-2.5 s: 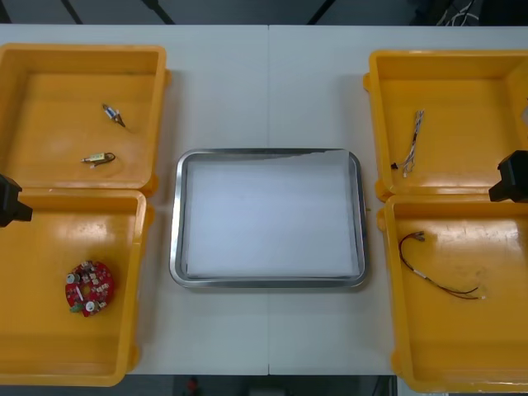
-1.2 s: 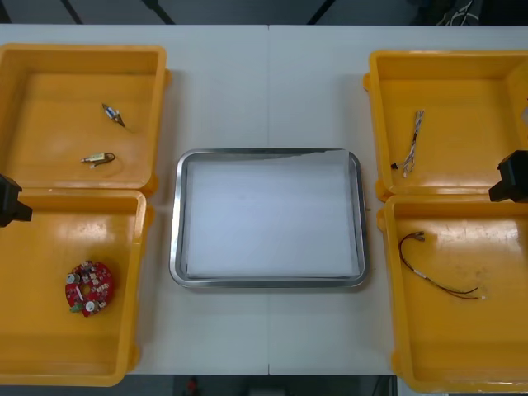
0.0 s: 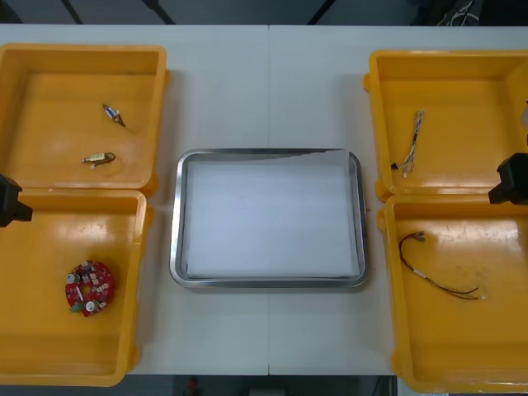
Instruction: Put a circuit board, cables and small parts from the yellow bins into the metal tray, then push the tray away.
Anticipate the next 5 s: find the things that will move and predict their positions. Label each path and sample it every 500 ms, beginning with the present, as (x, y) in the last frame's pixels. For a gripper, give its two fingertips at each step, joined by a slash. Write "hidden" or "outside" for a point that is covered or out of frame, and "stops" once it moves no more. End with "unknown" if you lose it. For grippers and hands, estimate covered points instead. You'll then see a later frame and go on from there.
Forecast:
red and black cable: (427, 275) (427, 275) (427, 275) (427, 275) (427, 275) (427, 275) (427, 275) (429, 275) (431, 276) (436, 272) (464, 270)
left gripper: (18, 213)/(31, 215) (25, 224)/(35, 227) (31, 237)/(39, 240) (40, 245)/(45, 248) (53, 247)/(58, 249) (66, 258)/(70, 260) (75, 269)/(78, 271) (81, 276)/(84, 279) (82, 280)/(85, 283) (84, 286)/(87, 290) (84, 281)/(87, 284)
right gripper: (490, 199)/(502, 196) (482, 222)/(492, 215) (470, 246)/(480, 237) (448, 267)/(458, 256) (429, 276)/(438, 265) (424, 282)/(434, 270) (424, 285)/(434, 274) (425, 284)/(433, 276) (430, 281)/(433, 278) (435, 279)/(438, 276) (464, 275)/(468, 272)

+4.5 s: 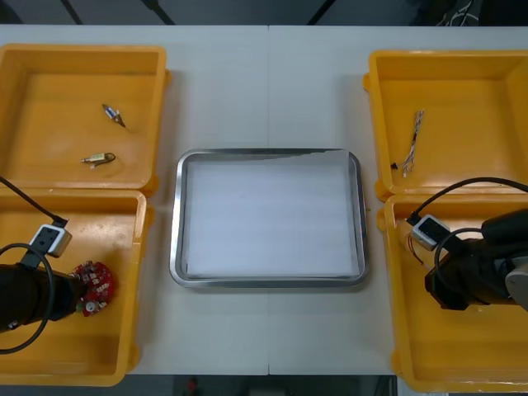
round red circuit board: (89, 288) (89, 284) (88, 280) (87, 277) (85, 276) (79, 271) (65, 261) (61, 218) (96, 183) (164, 188) (189, 216)
red and black cable: (436, 272) (464, 270) (473, 245) (477, 214) (476, 212) (473, 215) stops
left gripper: (84, 286)/(87, 290) (84, 281)/(87, 284) (83, 279)/(86, 281) (82, 276)/(85, 278) (79, 277)/(82, 280) (71, 271)/(73, 273) (52, 259)/(55, 261) (46, 217)/(49, 219) (83, 185)/(87, 187) (158, 191)/(162, 194) (182, 219)/(186, 221)
right gripper: (435, 279)/(438, 276) (464, 275)/(468, 272) (473, 249)/(476, 246) (477, 217)/(480, 214) (475, 215)/(478, 212) stops

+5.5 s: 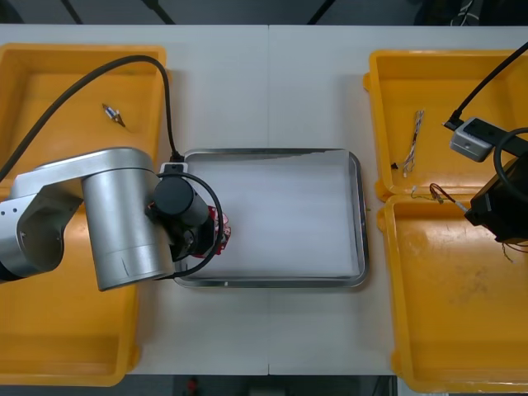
round red circuit board: (205, 232) (214, 239) (217, 242) stops
red and black cable: (472, 215) (472, 215) (472, 215) (472, 215) (462, 213) (406, 214) (339, 225) (310, 238) (298, 247) (292, 250) (291, 250)
left gripper: (197, 233)/(200, 236) (206, 239)/(210, 241) (204, 238)/(219, 241) (197, 220)/(223, 216) (158, 177)/(190, 163) (105, 143)/(136, 122) (74, 123)/(100, 99) (69, 112)/(92, 88) (74, 105)/(96, 86) (94, 118)/(115, 104) (105, 121)/(119, 110)
right gripper: (472, 218)/(475, 215) (472, 218)/(475, 215) (472, 218)/(475, 215) (472, 218)/(475, 215) (461, 216)/(464, 213) (404, 217)/(407, 214) (340, 230)/(342, 225) (312, 243)/(313, 239) (301, 255)/(302, 250) (301, 258)/(302, 244) (327, 219)/(330, 202)

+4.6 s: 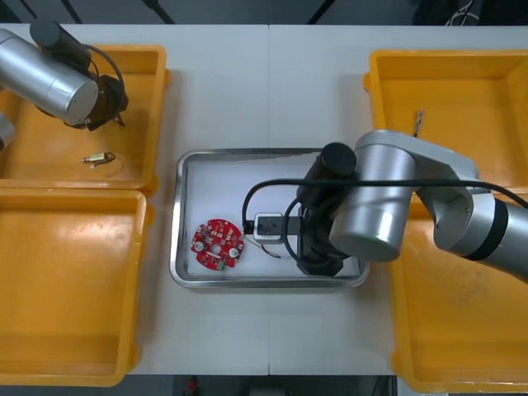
small blue and silver solenoid: (113, 115) hidden hidden (100, 112) (92, 109) (110, 111) (134, 113) (181, 141) hidden hidden hidden
left gripper: (101, 123)/(120, 110) (106, 120)/(118, 110) (109, 117)/(116, 111) (98, 116)/(107, 110) (90, 115)/(100, 108) (109, 119)/(120, 112) (133, 120)/(144, 113) (176, 146)/(186, 140) (209, 177)/(218, 172) (210, 189)/(219, 186) (208, 195)/(218, 191)
right gripper: (303, 258)/(304, 240) (333, 209)/(337, 192) (385, 169)/(393, 155) (413, 149)/(426, 145) (422, 125)/(438, 128) (413, 128)/(430, 132) (408, 136)/(425, 141) (403, 143)/(421, 148) (403, 142)/(417, 146) (408, 142)/(412, 144) (417, 138)/(422, 138)

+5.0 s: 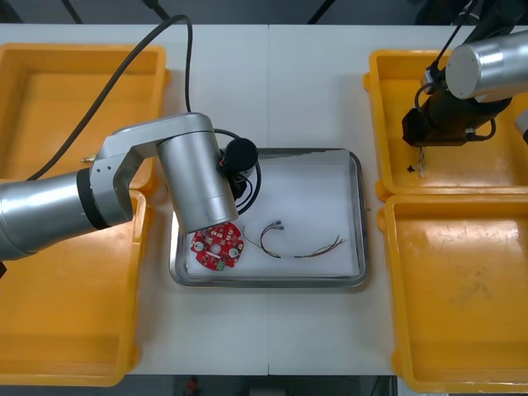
white and black twisted cable: (420, 142) (438, 128) (456, 115) (438, 104) (389, 119) (341, 148) (324, 164) (307, 179) (300, 186) stops
left gripper: (208, 195)/(218, 191) (201, 190)/(222, 181) (195, 185)/(227, 171) (132, 132)/(161, 104) (84, 113)/(102, 82) (72, 116)/(82, 87) (80, 136)/(91, 108) (88, 156)/(100, 129) (98, 169)/(109, 145) (101, 168)/(109, 153) (98, 163)/(103, 154)
right gripper: (417, 138)/(422, 138) (435, 127)/(440, 125) (454, 116)/(458, 113) (438, 109)/(442, 106) (388, 120)/(392, 117) (343, 150)/(346, 146) (328, 166)/(330, 161) (312, 182)/(313, 176) (313, 189)/(316, 176) (343, 171)/(347, 156) (376, 144)/(382, 130)

